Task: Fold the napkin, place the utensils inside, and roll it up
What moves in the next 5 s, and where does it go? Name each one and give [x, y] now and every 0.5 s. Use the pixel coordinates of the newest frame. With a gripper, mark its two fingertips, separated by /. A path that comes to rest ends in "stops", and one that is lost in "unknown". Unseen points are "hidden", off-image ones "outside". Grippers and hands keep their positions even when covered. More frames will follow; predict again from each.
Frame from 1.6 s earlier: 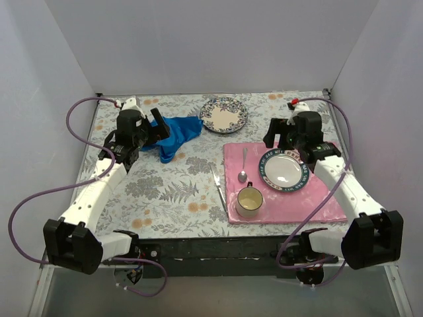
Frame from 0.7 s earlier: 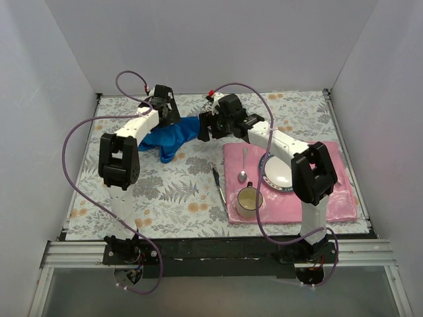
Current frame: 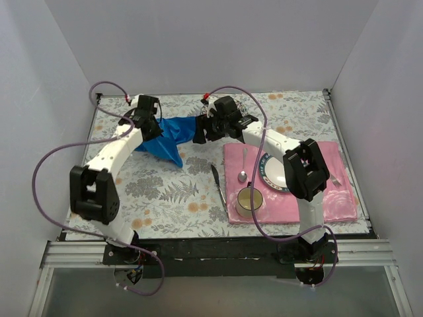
blue cloth napkin: [165, 137] [162, 151] [158, 164] [159, 168] [164, 177] [171, 185] [169, 184] [164, 182] [163, 182] [159, 175] [153, 164]
robot's left gripper: [154, 135]/[154, 135] [134, 173]/[150, 159] [127, 162]/[144, 147] [116, 172]/[126, 153] [118, 163]/[127, 144] [122, 166]/[134, 150] [128, 155]/[128, 155] [99, 163]/[112, 146] [154, 143]/[159, 139] [154, 139]/[157, 134] [143, 136]/[152, 126]
robot's right gripper: [193, 140]/[206, 136] [184, 157]/[195, 150] [174, 166]/[187, 156] [182, 165]/[184, 163] [195, 203]/[197, 200] [196, 142]/[208, 136] [190, 144]/[200, 141] [189, 146]/[198, 143] [184, 159]/[194, 153] [187, 165]/[198, 158] [166, 171]/[175, 159]

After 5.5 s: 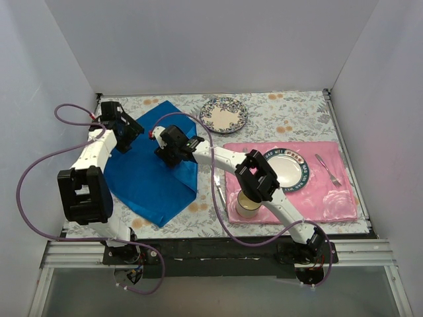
blue cloth napkin: [153, 164] [153, 164] [153, 164] [150, 169] [149, 172] [149, 172] [149, 171] [152, 166] stops
robot's left gripper: [133, 146]/[143, 134] [134, 160]/[144, 148] [132, 161]/[138, 151] [131, 183]/[136, 173] [141, 182]/[148, 169] [157, 170]/[164, 160] [162, 172]/[168, 165] [165, 164]/[165, 164] [165, 153]/[165, 153] [169, 150]/[169, 150] [169, 144]/[170, 143]
robot's right gripper: [167, 164]/[175, 155] [170, 158]/[170, 158] [166, 153]/[172, 146] [171, 166]/[176, 162] [170, 148]/[175, 143] [175, 138]/[183, 133] [197, 166]/[202, 163] [195, 170]/[199, 166] [182, 194]/[188, 187] [180, 223]/[185, 214] [186, 237]/[187, 226]

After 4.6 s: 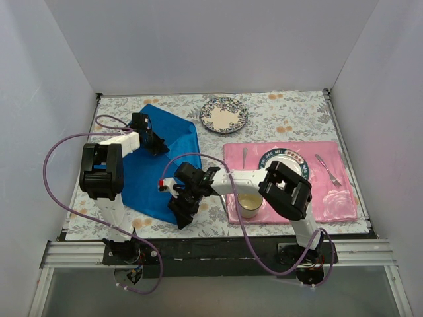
blue cloth napkin: [151, 166] [151, 169] [150, 171] [148, 174] [147, 177] [147, 177] [147, 177] [147, 177] [147, 177] [148, 173] [149, 171]
robot's left gripper: [169, 150]/[169, 150] [162, 146]/[170, 138] [144, 157]/[148, 152] [139, 186]/[143, 180] [140, 167]/[148, 156] [146, 159]/[152, 151] [146, 158]/[152, 154] [148, 157]/[149, 157] [149, 145]/[149, 145] [173, 104]/[175, 102] [149, 138]/[161, 130]
robot's right gripper: [179, 228]/[183, 218] [189, 216]/[193, 206] [190, 186]/[197, 180] [181, 167]/[189, 161] [182, 163]/[192, 155] [188, 169]/[197, 161] [192, 176]/[201, 168] [195, 177]/[204, 170] [197, 177]/[205, 170] [202, 169]/[211, 162] [200, 179]/[209, 172]

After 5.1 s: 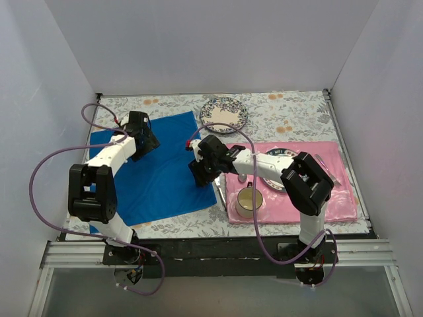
blue cloth napkin: [149, 170] [149, 169] [150, 163] [150, 163] [150, 163] [150, 163] [150, 163] [150, 162] [156, 157] [165, 149] [168, 147]
robot's left gripper: [142, 156]/[154, 148] [141, 153]/[151, 143] [136, 151]/[148, 140] [100, 190]/[102, 175] [89, 210]/[89, 202] [93, 221]/[93, 210] [92, 220]/[92, 212] [90, 216]/[90, 216] [119, 157]/[119, 157] [171, 125]/[171, 125] [182, 110]/[182, 110]
robot's right gripper: [197, 185]/[205, 178] [196, 199]/[204, 191] [194, 196]/[201, 189] [191, 191]/[199, 183] [204, 201]/[211, 192] [207, 198]/[214, 188] [207, 197]/[214, 188] [208, 198]/[216, 189] [213, 190]/[221, 182] [226, 175]/[236, 169] [226, 173]/[236, 167]

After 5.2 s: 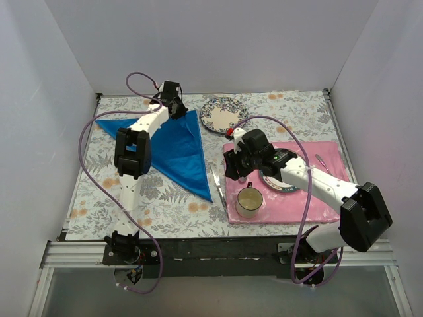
robot's left gripper: [186, 113]/[186, 113] [189, 116]/[189, 116] [193, 112]/[193, 112] [189, 116]/[196, 113] [166, 118]/[177, 112] [126, 124]/[133, 118] [120, 123]/[126, 117] [109, 129]/[115, 123] [121, 121]/[127, 115] [193, 109]/[194, 108] [194, 115]/[195, 114]
robot's right gripper: [226, 174]/[236, 167] [222, 180]/[232, 174] [220, 181]/[229, 175] [220, 182]/[229, 176] [211, 190]/[220, 183] [202, 186]/[209, 182] [199, 166]/[204, 163] [193, 127]/[197, 127] [197, 134]/[202, 133] [215, 136]/[222, 135] [218, 146]/[225, 145]

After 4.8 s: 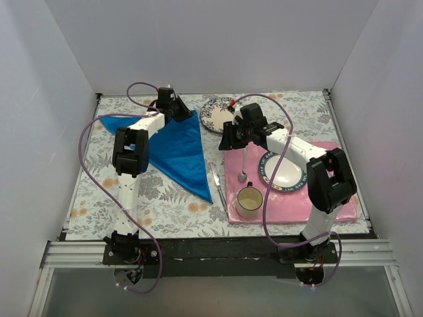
robot's left gripper: [194, 114]/[195, 114] [194, 116]/[195, 116] [193, 116]/[194, 116] [190, 114]/[191, 114] [188, 112]/[188, 111] [187, 111]/[187, 110] [185, 110]/[185, 110] [183, 108]/[183, 108] [181, 108]/[184, 107] [148, 108]/[150, 106] [110, 120]/[111, 120]
robot's right gripper: [219, 147]/[226, 146] [217, 145]/[224, 144] [217, 147]/[224, 145] [211, 153]/[218, 151] [206, 160]/[213, 158] [202, 179]/[210, 175] [210, 192]/[217, 189] [216, 192]/[216, 192] [212, 188]/[215, 186] [199, 171]/[205, 167] [203, 180]/[204, 179]

